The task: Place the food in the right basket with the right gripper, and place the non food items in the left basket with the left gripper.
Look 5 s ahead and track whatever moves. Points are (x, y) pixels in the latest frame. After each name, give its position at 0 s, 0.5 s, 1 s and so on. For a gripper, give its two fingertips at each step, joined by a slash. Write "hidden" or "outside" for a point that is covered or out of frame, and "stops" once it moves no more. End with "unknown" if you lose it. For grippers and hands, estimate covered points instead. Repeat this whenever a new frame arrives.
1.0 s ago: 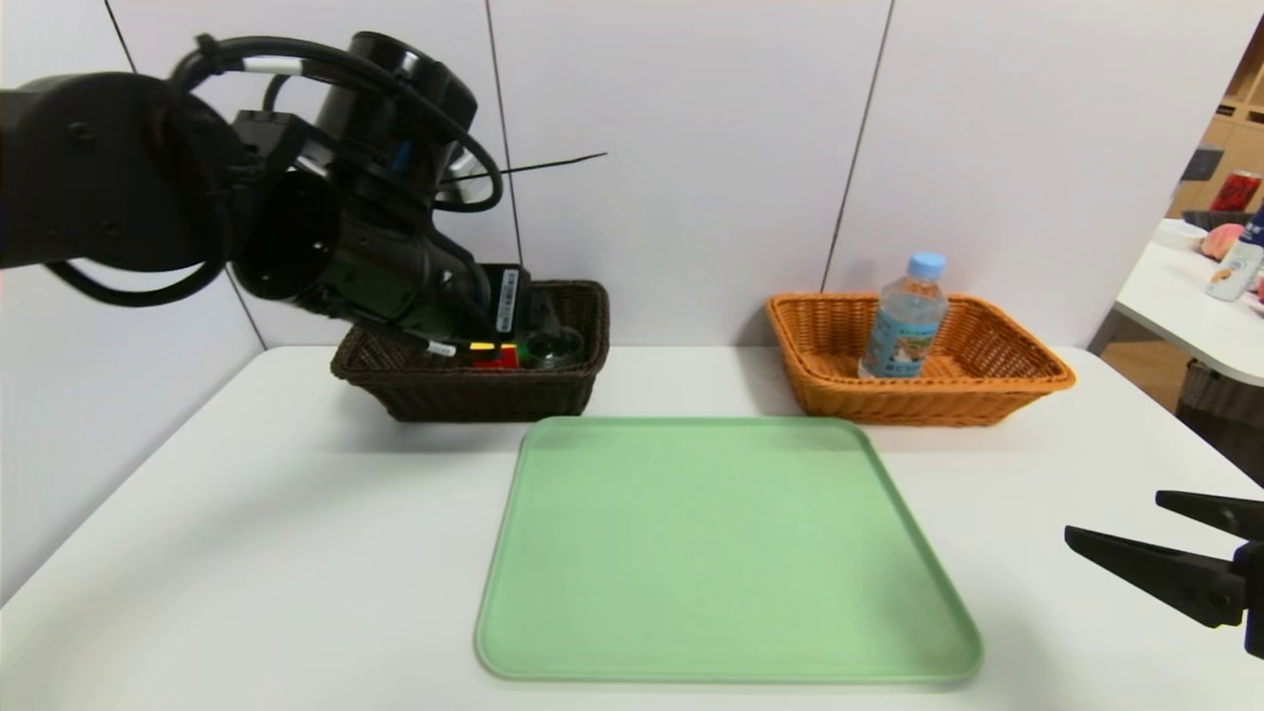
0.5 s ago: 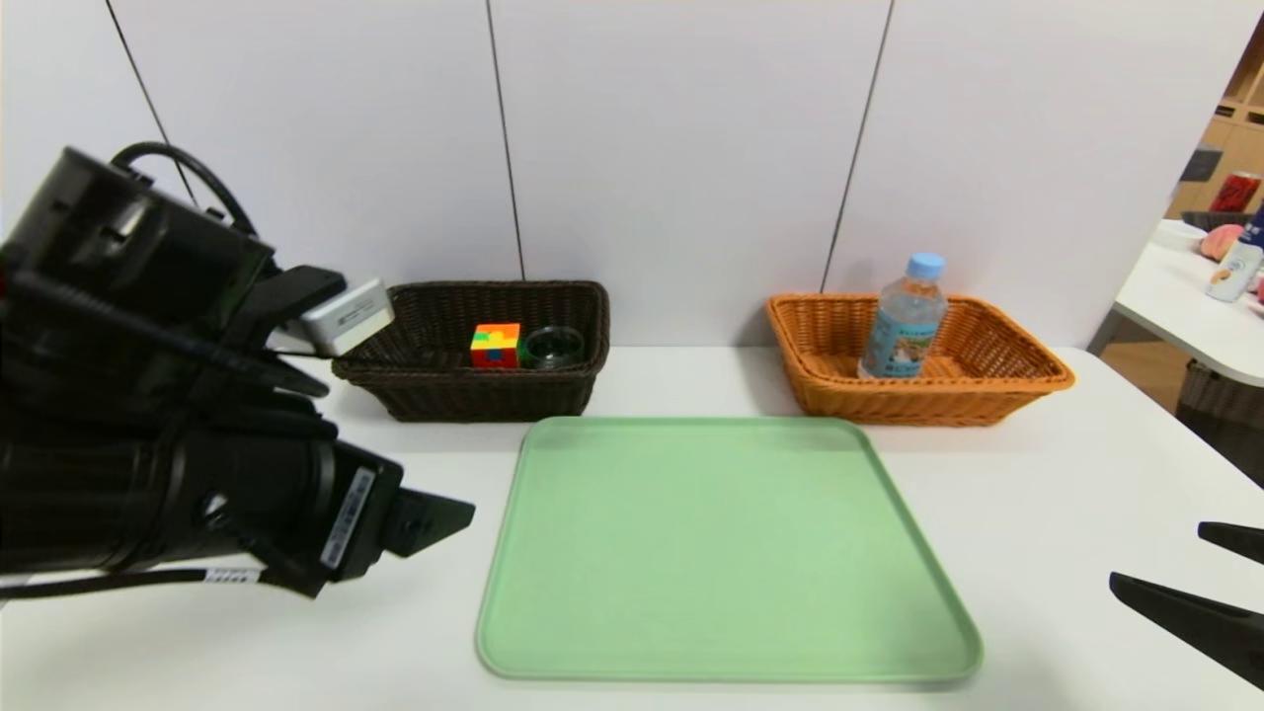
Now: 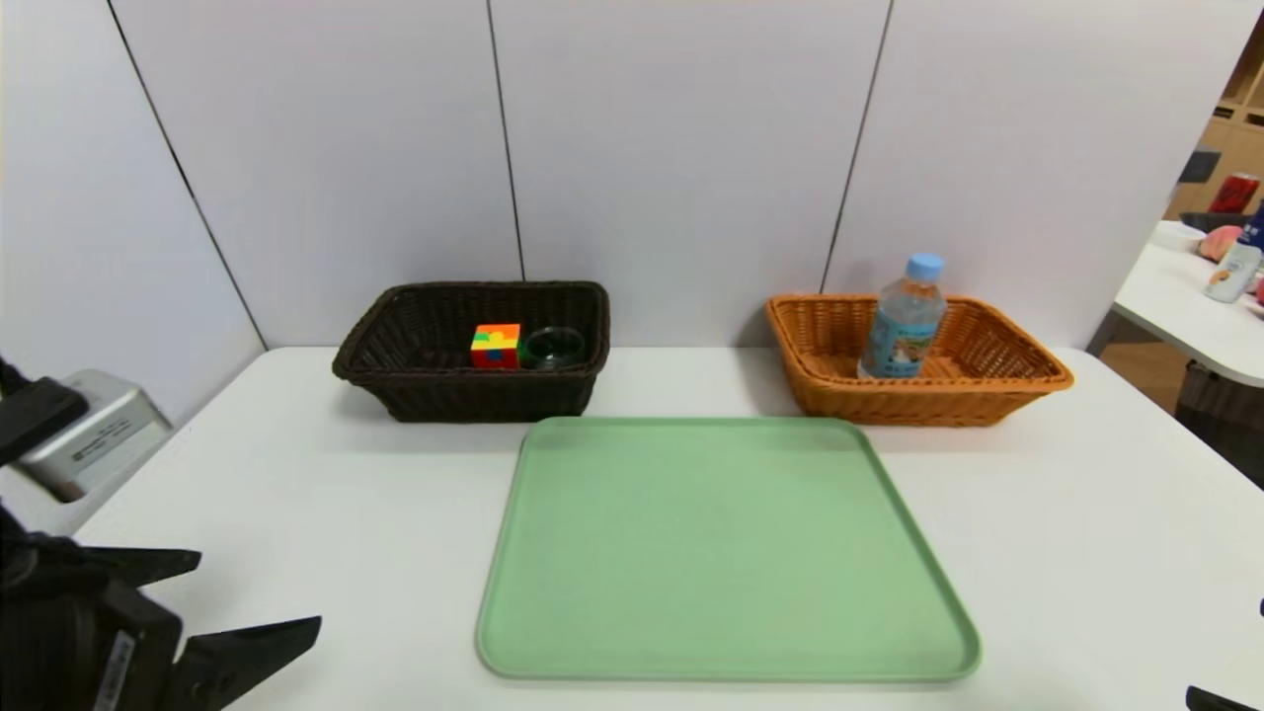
robot's left gripper: (182, 557)/(305, 612) (10, 633)/(154, 673) outside outside outside outside outside outside stops
robot's right gripper: (1202, 679)/outside outside outside outside outside outside outside outside outside stops

